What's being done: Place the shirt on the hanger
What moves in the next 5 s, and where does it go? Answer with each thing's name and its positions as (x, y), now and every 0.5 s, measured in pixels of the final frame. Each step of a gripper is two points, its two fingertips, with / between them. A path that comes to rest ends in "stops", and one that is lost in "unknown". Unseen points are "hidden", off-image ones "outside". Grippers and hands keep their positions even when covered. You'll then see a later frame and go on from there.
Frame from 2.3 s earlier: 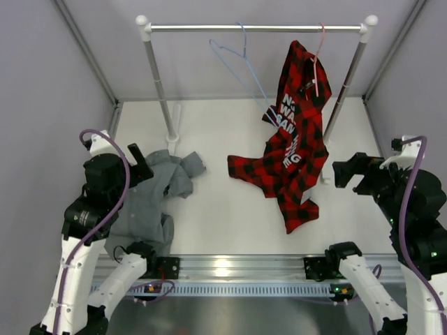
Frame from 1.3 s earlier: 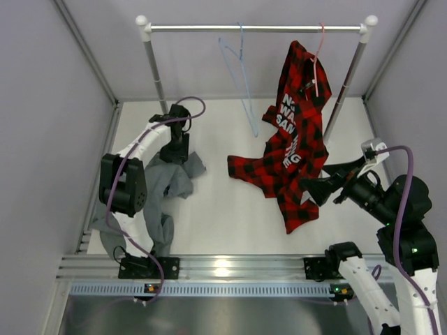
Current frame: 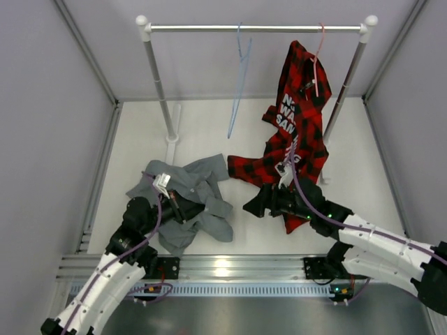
grey button-up shirt: (185, 200) (183, 200) (181, 200) (180, 200) (180, 200) (182, 194) (190, 188) (204, 187) (212, 191) stops
robot's left gripper: (206, 205)/(206, 205) (192, 203)/(192, 203) (190, 204)/(190, 204) (189, 202)/(189, 202) (188, 202)/(188, 202) (189, 200)/(189, 200) (206, 198)/(206, 198) (244, 226)/(249, 247) (214, 168)/(231, 178) (219, 155)/(226, 158) (216, 150)/(216, 150)
robot's right gripper: (243, 206)/(257, 203) (227, 197)/(239, 201) (205, 196)/(215, 205) (207, 198)/(223, 206) (207, 209)/(221, 217) (208, 205)/(208, 205) (204, 108)/(204, 108) (219, 137)/(219, 137) (233, 148)/(233, 148) (230, 152)/(230, 152) (244, 180)/(264, 167)

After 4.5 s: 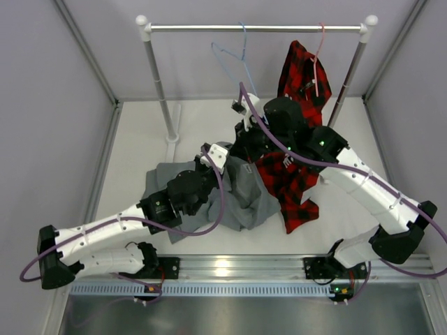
grey button-up shirt: (212, 191) (209, 191) (207, 191) (204, 160) (210, 161) (228, 211) stops
robot's left gripper: (224, 156)/(226, 157) (213, 149)/(213, 149) (211, 148)/(211, 148) (199, 137)/(200, 137) (179, 114)/(180, 114) (207, 179)/(207, 179) (204, 178)/(204, 178) (218, 182)/(218, 182) (198, 176)/(221, 177) (182, 181)/(201, 173) (208, 177)/(208, 177)
robot's right gripper: (230, 152)/(230, 152) (251, 188)/(271, 176) (254, 206)/(264, 201) (244, 181)/(244, 181) (247, 122)/(247, 122) (271, 208)/(271, 208) (268, 198)/(284, 191) (230, 187)/(243, 170) (242, 180)/(242, 180) (267, 186)/(267, 186) (262, 192)/(262, 192)

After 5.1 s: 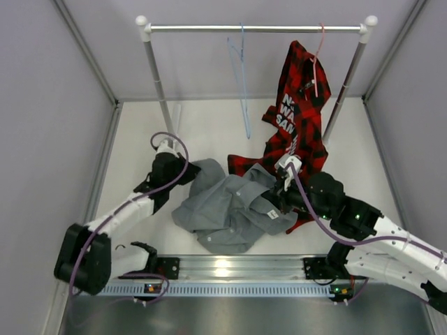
grey button-up shirt: (230, 209) (209, 201) (201, 203) (208, 206) stops
robot's left gripper: (199, 168)/(199, 168) (152, 142)/(152, 142) (99, 164)/(99, 164) (117, 173)/(126, 152) (183, 141)/(207, 145) (206, 158)/(227, 165) (214, 163)/(214, 163) (206, 168)/(206, 168) (204, 172)/(204, 172) (203, 175)/(203, 175) (205, 177)/(205, 177)
robot's right gripper: (262, 193)/(262, 193) (257, 193)/(257, 193) (230, 181)/(230, 181) (222, 173)/(222, 173) (220, 160)/(220, 160) (221, 160)/(221, 160) (223, 159)/(223, 159) (238, 145)/(257, 135) (219, 95)/(241, 90) (245, 109)/(251, 107) (251, 110)/(253, 109)

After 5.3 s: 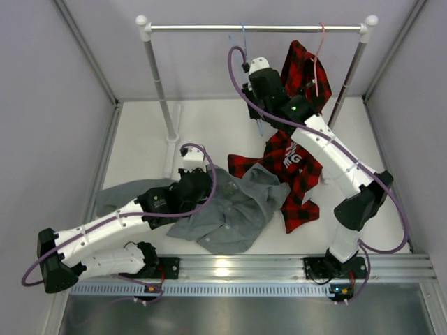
grey button-up shirt: (207, 206) (207, 206) (207, 206) (207, 206) (209, 205) (210, 203) (207, 202) (201, 200) stops
blue wire hanger: (247, 77) (244, 76) (251, 76) (250, 70) (262, 109) (267, 170) (263, 184) (251, 179) (248, 182) (247, 183) (237, 172)
robot's left gripper: (205, 177)/(205, 177) (205, 178)/(205, 178) (201, 178)/(201, 178) (203, 177)/(203, 177) (198, 170)/(198, 170) (203, 162)/(203, 162) (215, 163)/(215, 163) (231, 176)/(231, 176) (213, 158)/(213, 158) (213, 163)/(213, 163) (224, 163)/(224, 163)
robot's right gripper: (251, 107)/(255, 105) (254, 104)/(254, 104) (256, 96)/(256, 96) (256, 88)/(256, 88) (271, 120)/(271, 120) (281, 194)/(281, 194) (272, 201)/(272, 201) (254, 188)/(254, 188) (253, 199)/(253, 199) (256, 193)/(256, 193) (241, 183)/(241, 183)

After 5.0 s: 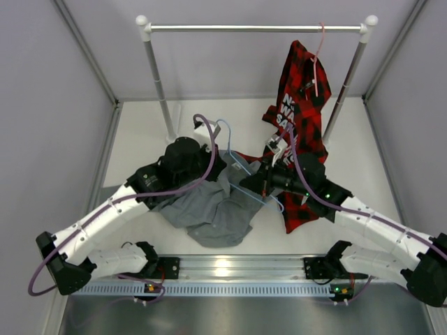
grey button-up shirt: (201, 197) (201, 196) (202, 191) (203, 187) (204, 188) stops
blue wire hanger: (236, 171) (233, 172) (233, 168) (235, 166) (235, 168) (234, 171) (233, 172) (230, 173) (226, 172) (220, 166) (216, 162)
robot's left gripper: (225, 164)/(225, 164) (231, 167)/(231, 167) (229, 162)/(229, 162) (211, 138)/(230, 163) (211, 116)/(222, 139) (217, 122)/(221, 148) (221, 146)/(221, 161) (231, 158)/(230, 163) (230, 163)/(230, 163) (217, 153)/(217, 154) (206, 149)/(206, 150)
robot's right gripper: (239, 182)/(239, 182) (232, 179)/(232, 179) (235, 179)/(235, 179) (238, 177)/(238, 177) (241, 180)/(241, 180) (241, 182)/(241, 182) (241, 183)/(241, 183) (239, 183)/(239, 183) (235, 182)/(235, 182) (263, 170)/(276, 165) (253, 188)/(260, 190)

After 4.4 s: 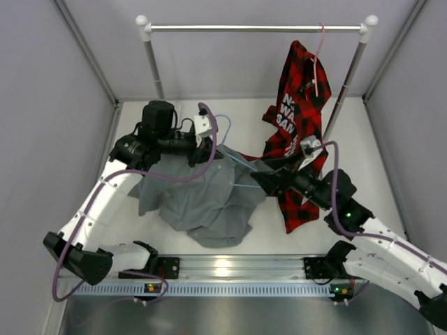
grey button-up shirt: (201, 191) (202, 191) (203, 191) (201, 191) (200, 194) (202, 188) (209, 185) (217, 200) (229, 209) (231, 205) (234, 196)
blue wire hanger: (221, 167) (217, 163) (213, 159) (206, 162) (195, 170) (197, 155) (216, 153) (233, 179) (235, 193) (239, 187) (246, 175)
robot's left gripper: (223, 155)/(223, 155) (205, 148)/(206, 149) (207, 147)/(207, 147) (196, 157)/(197, 157) (188, 161)/(188, 162) (200, 141)/(201, 141) (215, 139)/(215, 140) (240, 173)/(240, 174) (242, 181)/(241, 182) (220, 134)/(230, 165) (169, 165)/(192, 174)
robot's right gripper: (251, 172)/(264, 162) (257, 189)/(265, 191) (250, 182)/(251, 183) (259, 155)/(259, 155) (259, 149)/(259, 149) (227, 177)/(227, 177) (239, 185)/(253, 177) (241, 169)/(255, 150) (230, 168)/(230, 167) (239, 157)/(239, 157) (246, 144)/(246, 144)

